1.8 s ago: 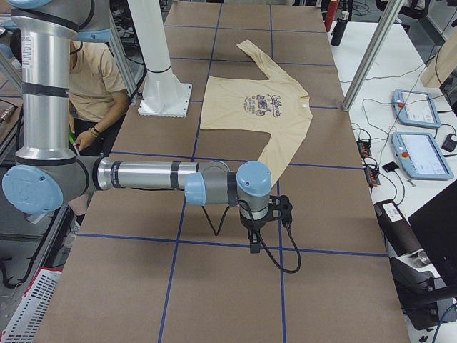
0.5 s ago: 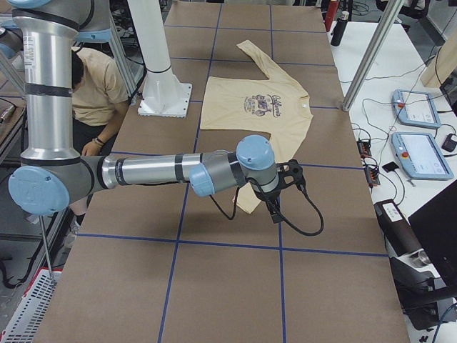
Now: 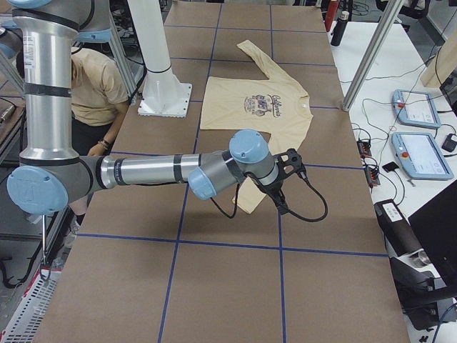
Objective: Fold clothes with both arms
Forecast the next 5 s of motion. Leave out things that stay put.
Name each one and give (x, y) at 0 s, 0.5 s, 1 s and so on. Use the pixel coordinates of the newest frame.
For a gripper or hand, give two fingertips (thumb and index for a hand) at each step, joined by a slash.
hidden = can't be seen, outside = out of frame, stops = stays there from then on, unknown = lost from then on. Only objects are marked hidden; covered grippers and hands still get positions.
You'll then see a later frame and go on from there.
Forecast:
metal rod with green handle: (44, 229) hidden hidden hidden hidden hidden hidden hidden hidden hidden (87, 155)
hand on the left: outside outside outside outside outside outside outside outside (51, 141)/(49, 144) (55, 155)/(53, 159) (58, 172)/(57, 177)
hand on the right: (89, 154)/(91, 158) outside outside outside outside (95, 148)/(97, 152) (93, 143)/(94, 148) (91, 142)/(92, 147) (89, 146)/(92, 150) (84, 148)/(86, 153) (79, 150)/(80, 156)
robot's right gripper: (275, 185)/(285, 208) (270, 172)/(274, 194) (247, 186)/(249, 205) (241, 195)/(244, 213) (248, 196)/(251, 212) (249, 199)/(252, 214) (248, 205)/(250, 217) (250, 209)/(250, 211) (252, 202)/(252, 203) (266, 166)/(267, 166) (280, 108)/(281, 109)

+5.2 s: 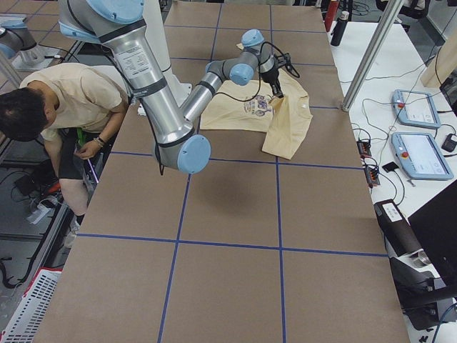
orange tool: (54, 189) (54, 189) (54, 189) (53, 185) (53, 171) (71, 140) (70, 131) hidden hidden hidden hidden
clear plastic bag: (89, 169) (87, 168) (86, 167) (85, 166) (84, 163) (82, 161) (71, 155) hidden hidden hidden hidden
hand on the left: (59, 177)/(58, 182) (60, 178)/(58, 183) (60, 178)/(58, 183) (58, 175)/(55, 180) (55, 160)/(51, 164) (71, 129)/(67, 134) (71, 124)/(65, 133) outside outside outside outside
hand on the right: (77, 151)/(78, 156) (78, 152)/(78, 157) (78, 152)/(78, 158) (79, 152)/(78, 157) (79, 146)/(79, 152) (75, 132)/(77, 142) (71, 128)/(69, 137) (74, 132)/(70, 140) (79, 138)/(76, 146) (82, 143)/(80, 150) (82, 143)/(81, 149)
robot's left gripper: outside outside outside outside outside outside outside/(255, 3) (256, 12)/(250, 17) (252, 23)/(247, 30) (252, 30)/(248, 36) (252, 37)/(249, 42)
robot's right gripper: (281, 98)/(282, 98) (285, 74)/(285, 74) (283, 60)/(283, 61) (281, 57)/(280, 61) (282, 53)/(281, 62) (293, 61)/(293, 71) (290, 86)/(294, 98) (273, 125)/(282, 140) (255, 166)/(264, 185) (251, 174)/(260, 193) (251, 174)/(260, 194)

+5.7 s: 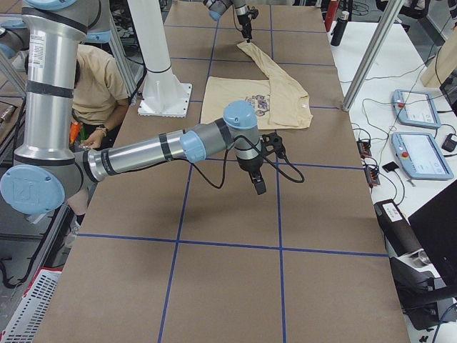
orange tool: (74, 132) (76, 130) (78, 129) (76, 132) (76, 134) (76, 135) (74, 139) (74, 141) (77, 143) (80, 143) (81, 144)
hand on the right: (83, 144)/(84, 149) (83, 145)/(83, 149) (83, 146)/(83, 150) (82, 145)/(81, 149) (80, 141)/(81, 147) (78, 137)/(80, 145) (76, 134)/(78, 146) (76, 133)/(78, 146) (77, 135)/(80, 144) (75, 134)/(79, 141) (76, 134)/(79, 140)
robot's left gripper: (251, 41)/(248, 44) (249, 42)/(246, 45) (248, 43)/(247, 44) (247, 43)/(247, 43) (248, 42)/(248, 42) (256, 41)/(256, 41) (263, 39)/(263, 39) (278, 50)/(278, 50) (286, 78)/(286, 78) (284, 100)/(284, 100) (280, 103)/(284, 108)

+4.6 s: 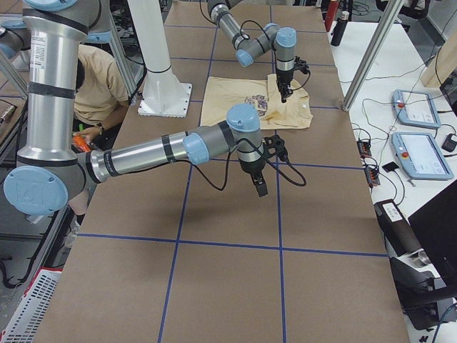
orange tool: (81, 144) (82, 145) (82, 145) hidden hidden (81, 145) (72, 134) (71, 134) (78, 146) (73, 150) (67, 154)
clear plastic bag: hidden hidden hidden hidden hidden (68, 130) (68, 128) (70, 132) (75, 141) (71, 144) (65, 147)
hand on the left: outside outside outside outside outside (58, 120)/(56, 126) (61, 123)/(59, 130) (63, 126)/(60, 133) (64, 130)/(61, 135) (62, 129)/(59, 134) (59, 129)/(56, 133)
hand on the right: (75, 134)/(79, 141) (76, 134)/(79, 140) (77, 134)/(80, 139) outside outside (76, 131)/(77, 137) (70, 124)/(72, 133) (69, 124)/(72, 134) (74, 132)/(78, 141) (73, 137)/(76, 144) (72, 141)/(72, 147)
robot's left gripper: (283, 102)/(284, 103) (279, 101)/(284, 108) (271, 88)/(274, 96) (254, 63)/(252, 69) (239, 57)/(236, 63) (219, 67)/(217, 73) (212, 74)/(211, 79) (212, 77)/(211, 81) stops
robot's right gripper: (254, 174)/(262, 194) (254, 173)/(262, 193) (257, 153)/(262, 173) (242, 126)/(244, 143) (220, 115)/(219, 129) (208, 104)/(206, 117) (207, 104)/(204, 116) (206, 104)/(204, 117) (206, 105)/(203, 117) (206, 108)/(203, 120) (206, 116)/(204, 127)

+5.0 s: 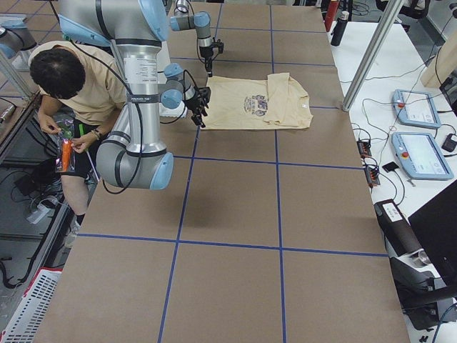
pale yellow long-sleeved shirt: (256, 104) (256, 104) (256, 104) (256, 104) (256, 104) (256, 104) (257, 103) (254, 101) (242, 97) (235, 94) (242, 97)
orange tool: (66, 154) (69, 156) (71, 158) (72, 157) (72, 150) (72, 143) (72, 138) (70, 136) (67, 128) (66, 122) (68, 121)
clear plastic bag: (65, 147) (67, 149) (69, 150) (69, 148) (65, 138) (62, 129) (60, 123) (60, 125) (55, 126) stops
hand on the left: (59, 129)/(56, 133) (59, 130)/(55, 135) (58, 131)/(55, 137) (56, 130)/(52, 136) (48, 125)/(42, 127) (41, 120)/(33, 117) (40, 118)/(32, 115) (51, 123)/(46, 128) (45, 126)/(43, 131) stops
hand on the right: (72, 141)/(72, 147) (71, 138)/(69, 144) (69, 136)/(67, 140) (68, 133)/(64, 137) (65, 130)/(61, 134) (63, 127)/(58, 131) (60, 123)/(56, 128) (57, 121)/(55, 127) (59, 119)/(57, 128) stops
robot's left gripper: (211, 78)/(211, 78) (211, 78)/(211, 78) (211, 78)/(211, 78) (211, 78)/(211, 78) (211, 78)/(210, 78) (210, 78)/(210, 78) (210, 78)/(210, 78) (207, 70)/(207, 70) (193, 50)/(193, 50) (192, 51)/(192, 52) (218, 62)/(218, 62)
robot's right gripper: (206, 116)/(204, 127) (202, 123)/(201, 129) (202, 125)/(201, 131) (203, 125)/(202, 130) (203, 125)/(202, 130) (204, 126)/(203, 130) (206, 123)/(206, 124) (209, 114)/(209, 114) (192, 97)/(192, 98) (192, 92)/(192, 93) (227, 95)/(226, 96)

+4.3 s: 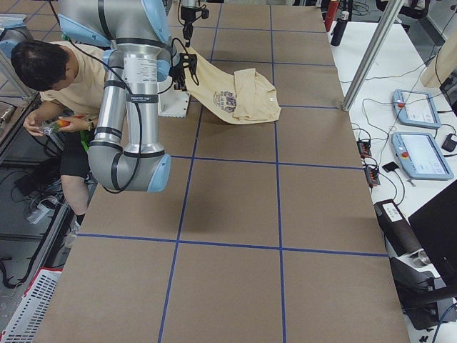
pale yellow long-sleeved shirt: (233, 94) (240, 96) (246, 98) (248, 99) stops
orange tool: (66, 122) (68, 121) (69, 121) (70, 125) (71, 130) (71, 132) (71, 133) (71, 133) (70, 133) (68, 133) (66, 139)
clear plastic bag: (51, 127) (53, 126) (55, 125) (56, 123) (58, 121) (57, 120) (54, 119) (56, 119) (60, 120) (59, 121) (61, 135)
hand on the left: (41, 128)/(41, 134) (43, 126)/(43, 132) (45, 123)/(44, 130) (46, 119)/(45, 126) (48, 115)/(46, 121) (47, 113)/(46, 118) (44, 112)/(42, 118) (47, 114)/(45, 119) (51, 116)/(49, 122) (48, 117)/(48, 122) (60, 127)/(57, 132)
robot's left gripper: (188, 49)/(188, 49) (209, 61)/(209, 61) (234, 58)/(234, 58) (251, 52)/(251, 53) (258, 64)/(258, 64) (261, 68)/(261, 69) (257, 57)/(255, 64) (235, 67)/(234, 74) (227, 73)/(226, 80) (226, 77)/(225, 82) (224, 79)/(223, 82)
robot's right gripper: (185, 91)/(185, 91) (216, 94)/(216, 94) (247, 97)/(247, 97) (261, 100)/(261, 101) (265, 106)/(265, 106) (268, 110)/(268, 113) (269, 103)/(268, 115) stops

